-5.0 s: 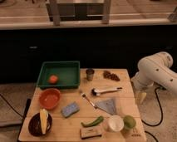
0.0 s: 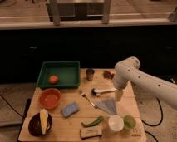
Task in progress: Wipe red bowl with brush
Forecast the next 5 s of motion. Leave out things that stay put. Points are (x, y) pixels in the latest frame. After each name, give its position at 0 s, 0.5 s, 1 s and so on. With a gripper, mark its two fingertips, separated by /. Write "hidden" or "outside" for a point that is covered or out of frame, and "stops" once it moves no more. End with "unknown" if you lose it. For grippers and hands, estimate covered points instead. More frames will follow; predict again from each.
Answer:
white dish brush: (105, 91) (106, 91) (106, 92) (106, 92) (107, 92) (107, 93) (108, 93) (108, 93) (109, 94) stops
robot's right gripper: (117, 101)/(112, 84) (116, 100)/(111, 84) (115, 100)/(110, 84) (113, 100)/(108, 84) (111, 99)/(107, 84) (112, 100)/(107, 85) (113, 101)/(108, 86) (113, 101)/(109, 87) (113, 99)/(111, 90) (114, 96)/(113, 92) (117, 93)/(116, 92)

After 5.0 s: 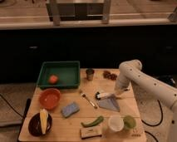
white dish brush: (110, 94) (109, 94) (108, 94) (108, 94) (107, 94) (107, 94) (106, 94) (105, 94) (105, 94) (101, 93) (93, 91)
robot's right gripper: (117, 93)/(116, 92) (118, 91)/(118, 89) (116, 94)/(114, 89) (115, 94)/(113, 89) (114, 93)/(113, 90) (113, 93)/(112, 91) (113, 94)/(112, 91) (113, 94)/(112, 92) (113, 94)/(112, 92) (108, 90)/(107, 89) (101, 88)/(100, 87)

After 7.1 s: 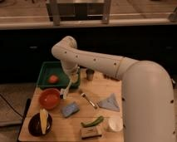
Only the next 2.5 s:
white dish brush: (67, 89) (63, 89) (60, 90) (59, 90) (58, 91) (57, 91)
robot's right gripper: (73, 82)/(73, 82) (68, 83)/(68, 82) (65, 83)/(64, 82) (60, 85)/(60, 84) (60, 85)/(60, 85) (63, 85)/(62, 85)

